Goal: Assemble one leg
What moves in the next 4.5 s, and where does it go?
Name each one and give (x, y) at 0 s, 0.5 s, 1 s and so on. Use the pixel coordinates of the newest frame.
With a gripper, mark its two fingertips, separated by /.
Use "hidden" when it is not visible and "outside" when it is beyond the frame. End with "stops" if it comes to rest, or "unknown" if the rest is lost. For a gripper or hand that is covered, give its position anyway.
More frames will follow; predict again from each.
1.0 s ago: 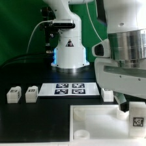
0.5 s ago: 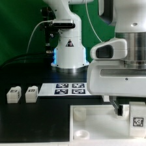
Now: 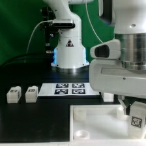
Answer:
white table leg with tags: (138, 120) (138, 120) (138, 120) (136, 120) (135, 120) (134, 120) (139, 120) (136, 119) (133, 119) (133, 119)
white square tabletop with sockets: (110, 124) (110, 124) (110, 124) (109, 124) (109, 124) (108, 124) (110, 121) (107, 118) (107, 122) (107, 123)
gripper: (132, 115)/outside (137, 115)/(140, 121) (139, 114)/(141, 123) (132, 113)/outside (117, 116)/outside (127, 116)/(141, 119) (137, 115)/(143, 121) (139, 113)/(138, 119) (140, 108)/(139, 120) outside

